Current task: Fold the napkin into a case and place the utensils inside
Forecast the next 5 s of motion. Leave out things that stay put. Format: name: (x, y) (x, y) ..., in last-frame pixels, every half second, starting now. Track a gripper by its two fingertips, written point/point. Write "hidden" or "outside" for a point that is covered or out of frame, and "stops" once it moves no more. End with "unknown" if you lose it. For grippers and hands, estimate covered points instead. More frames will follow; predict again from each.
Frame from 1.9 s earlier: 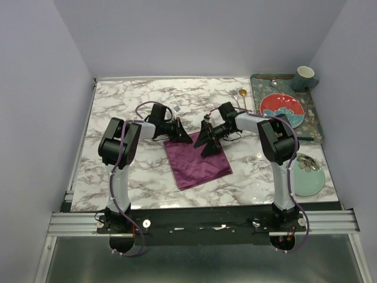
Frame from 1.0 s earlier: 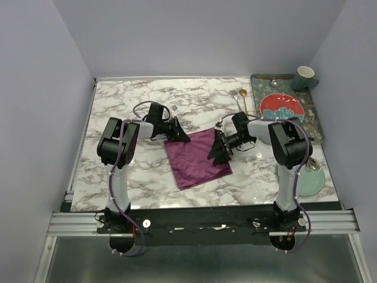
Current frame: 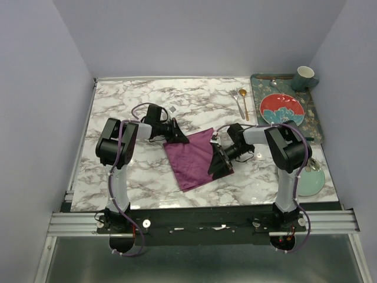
robot's left gripper: (188, 140)/(188, 140) (194, 129)/(197, 127) (217, 130)/(220, 125) (217, 129)/(221, 123) (212, 126)/(216, 120) (182, 104)/(188, 104) (174, 147)/(175, 147) (162, 146)/(163, 147) (159, 167)/(159, 169) (171, 172)/(171, 173) (175, 176)/(175, 176)
robot's right gripper: (209, 173)/(213, 178) (215, 160)/(219, 161) (227, 163)/(229, 163) (229, 165)/(230, 165) (229, 165)/(230, 165) (228, 145)/(231, 145) (225, 148)/(229, 148) (219, 151)/(221, 151) (210, 158)/(212, 157) (221, 159)/(224, 158) (224, 157)/(228, 155)

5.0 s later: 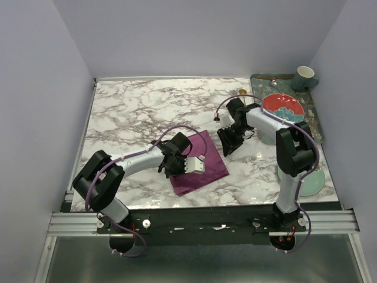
robot's left gripper: (176, 176)/(176, 176) (186, 176)/(186, 182) (187, 188)/(186, 197) (194, 190)/(193, 195) (196, 190)/(195, 191) (197, 186)/(197, 188) (200, 184)/(199, 187) (202, 183)/(202, 186) (203, 172)/(203, 172) (207, 141)/(207, 141) (204, 136)/(204, 136)
robot's right gripper: (225, 156)/(229, 154) (226, 156)/(230, 154) (218, 156)/(226, 152) (217, 158)/(225, 154) (218, 160)/(226, 156) (218, 160)/(225, 156) (218, 160)/(225, 156) (218, 160)/(225, 156) (219, 158)/(227, 155) (224, 151)/(234, 149) (224, 152)/(232, 151)

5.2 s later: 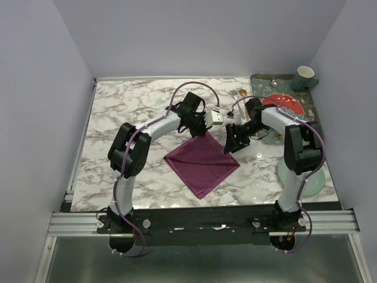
robot's left gripper: (205, 135)/(205, 135) (205, 133)/(205, 133) (205, 130)/(205, 130) (193, 121)/(196, 128) (173, 149)/(177, 155) (172, 160)/(175, 163) (163, 141)/(167, 145) (160, 118)/(172, 129) (170, 102)/(181, 109) (194, 151)/(201, 148) (195, 154)/(202, 150)
robot's right gripper: (225, 153)/(232, 152) (226, 153)/(232, 153) (226, 155)/(233, 154) (227, 158)/(236, 157) (229, 164)/(238, 163) (226, 165)/(234, 166) (224, 163)/(233, 165) (230, 136)/(240, 132) (217, 103)/(226, 102) (201, 153)/(207, 156) (201, 160)/(208, 165)

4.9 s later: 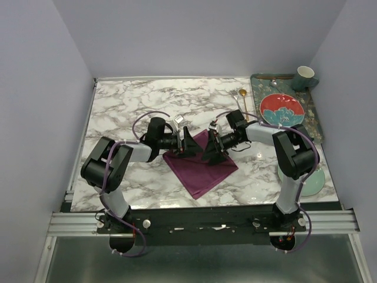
robot's left gripper: (196, 153)/(203, 150) (190, 155)/(197, 149) (188, 154)/(195, 149) (183, 152)/(189, 147) (183, 152)/(189, 147) (183, 152)/(189, 147) (183, 153)/(189, 148) (183, 153)/(189, 148) (187, 154)/(193, 150) (205, 161)/(211, 158) (207, 160)/(214, 155)
robot's right gripper: (201, 159)/(208, 164) (205, 159)/(211, 166) (211, 157)/(215, 165) (212, 157)/(216, 165) (203, 159)/(208, 164) (187, 159)/(193, 165) (192, 160)/(198, 166) (208, 161)/(213, 168) (213, 161)/(218, 166) (219, 166)/(223, 168) (219, 167)/(223, 170)

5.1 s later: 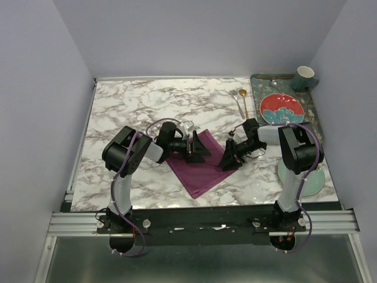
robot's left gripper: (204, 159)/(210, 154) (185, 153)/(190, 148) (180, 144)/(188, 142) (179, 139)/(182, 142) (184, 156)/(185, 158) stops
robot's right gripper: (219, 167)/(223, 170) (219, 167)/(223, 170) (220, 162)/(225, 165) (229, 160)/(235, 160) (233, 164)/(241, 164) (228, 169)/(233, 170) (225, 162)/(231, 167) (221, 158)/(225, 167) (220, 156)/(223, 166) (221, 162)/(229, 170) (216, 163)/(220, 172)

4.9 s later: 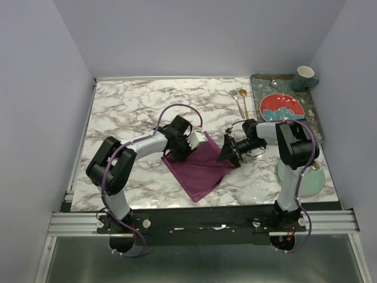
robot's left gripper: (184, 159)/(185, 161) (184, 159)/(185, 161) (185, 159)/(185, 161) (185, 159)/(186, 161) (185, 158)/(186, 160) (185, 158)/(186, 160) (186, 158)/(187, 160) (184, 161)/(185, 162) (184, 144)/(188, 151) (191, 131)/(193, 140) (196, 133)/(196, 140)
robot's right gripper: (217, 163)/(222, 171) (214, 165)/(218, 173) (222, 165)/(227, 173) (229, 167)/(234, 173) (233, 170)/(234, 171) (234, 168)/(242, 173) (232, 173)/(238, 176) (235, 173)/(235, 173) (234, 169)/(234, 169) stops

